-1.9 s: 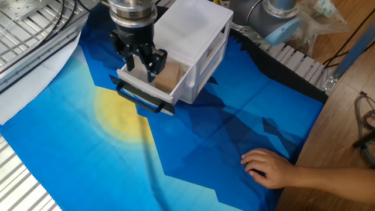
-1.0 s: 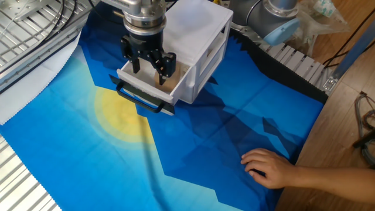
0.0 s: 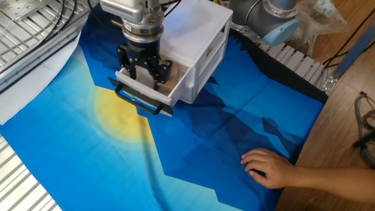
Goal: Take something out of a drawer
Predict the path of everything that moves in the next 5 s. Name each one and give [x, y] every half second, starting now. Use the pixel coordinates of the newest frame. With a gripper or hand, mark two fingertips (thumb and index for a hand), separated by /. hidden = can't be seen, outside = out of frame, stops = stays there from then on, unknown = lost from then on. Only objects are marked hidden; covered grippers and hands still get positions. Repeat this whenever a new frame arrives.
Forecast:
human hand: [249, 172]/[241, 162] [249, 172]/[241, 162] [241, 164]/[233, 156] [237, 163]/[231, 158] [237, 165]/[232, 162] stops
gripper: [157, 89]/[138, 81] [148, 87]/[138, 83] [147, 83]/[140, 79] [161, 77]/[138, 67] [169, 78]/[144, 69] [167, 82]/[143, 74] [168, 80]/[142, 71] [166, 73]/[139, 65] [172, 73]/[142, 65] [174, 78]/[144, 71] [172, 85]/[142, 77]

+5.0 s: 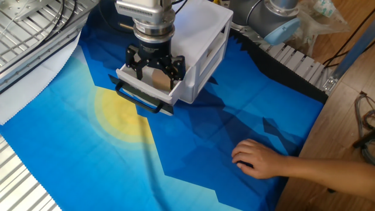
wooden block: [165, 76] [161, 77] [161, 80] [161, 79] [161, 78] [161, 78] [161, 78] [161, 79] [159, 70] [152, 55] [146, 48]
human hand: [237, 164]/[232, 162] [237, 164]/[232, 162] [237, 164]/[232, 162] [237, 164]/[232, 162] [237, 164]/[232, 162] [237, 164]/[232, 162] [237, 164]/[232, 162] [237, 164]/[232, 162] [236, 164]/[231, 162] [151, 98]/[155, 68] [164, 91]/[161, 72]
gripper: [171, 87]/[142, 80] [162, 91]/[151, 88] [163, 92]/[148, 88] [170, 84]/[141, 76] [172, 76]/[142, 69] [174, 78]/[145, 72] [174, 79]/[153, 74] [174, 81]/[154, 74] [172, 72]/[151, 64] [166, 58]/[144, 49] [158, 48]/[135, 39]

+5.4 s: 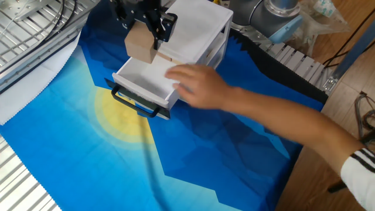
wooden block: [141, 42] [141, 41] [142, 39] [144, 42] [147, 45] [150, 42] [157, 28] [165, 25] [171, 27] [174, 31] [175, 34]
human hand: [174, 86]/[165, 75] [222, 114]/[214, 107] [255, 133]/[248, 126] [260, 135]/[253, 128] [261, 135]/[253, 128] [260, 134]/[252, 128] [255, 131]/[248, 128] stops
gripper: [156, 45]/[132, 35] [156, 44]/[132, 33] [156, 42]/[133, 31] [159, 47]/[135, 35] [160, 48]/[137, 37] [167, 40]/[143, 30] [172, 30]/[150, 20] [179, 27]/[158, 18] [184, 30]/[163, 22] [186, 34]/[166, 26] [185, 38]/[165, 30]

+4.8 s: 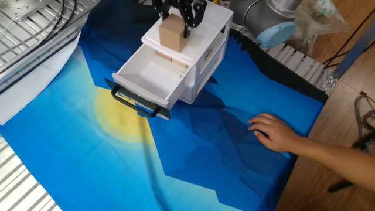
human hand: [254, 132]/[248, 129] [254, 132]/[248, 129] [254, 132]/[248, 129] [254, 132]/[248, 129] [254, 132]/[248, 129] [254, 132]/[249, 129] [254, 131]/[249, 129] [257, 136]/[251, 134] [260, 144]/[255, 143] [262, 147]/[257, 146] [262, 147]/[257, 146]
gripper: [186, 37]/[166, 28] [185, 38]/[165, 30] [191, 32]/[162, 23] [192, 29]/[162, 21] [190, 20]/[159, 12] [181, 10]/[155, 4] [158, 13]/[155, 12] [144, 28]/[143, 28] [143, 29]/[136, 27] [147, 20]/[143, 19] [144, 21]/[144, 21]

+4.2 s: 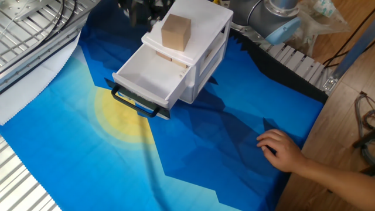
gripper: [150, 25]/[134, 20] [144, 20]/[144, 20] [145, 24]/[145, 24] [143, 24]/[142, 24] [139, 20]/[139, 20] [138, 21]/[138, 21] [138, 26]/[138, 25] [140, 21]/[139, 21] [137, 22]/[137, 22] [137, 46]/[136, 46] [142, 50]/[139, 49]

